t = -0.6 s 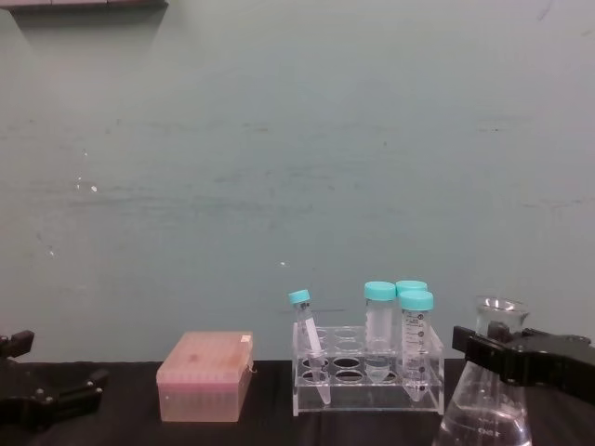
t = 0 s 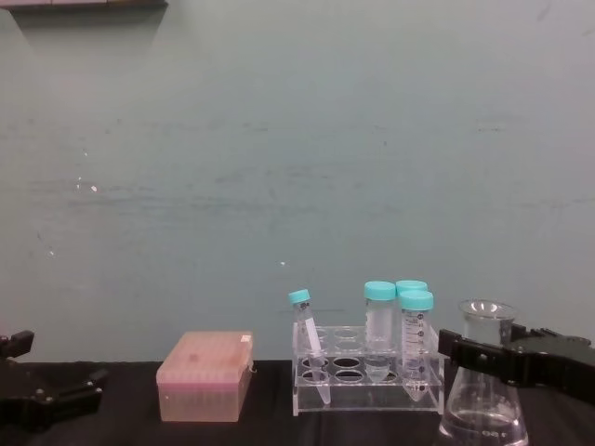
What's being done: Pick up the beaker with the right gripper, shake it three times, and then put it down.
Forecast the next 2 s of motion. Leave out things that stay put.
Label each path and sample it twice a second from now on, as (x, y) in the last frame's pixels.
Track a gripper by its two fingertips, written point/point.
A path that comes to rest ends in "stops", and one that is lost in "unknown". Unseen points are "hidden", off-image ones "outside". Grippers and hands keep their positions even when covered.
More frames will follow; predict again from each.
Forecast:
robot's right gripper: (441, 358)/(502, 348) (441, 357)/(502, 347) (444, 347)/(505, 337) (464, 272)/(525, 266) (591, 334)/outside

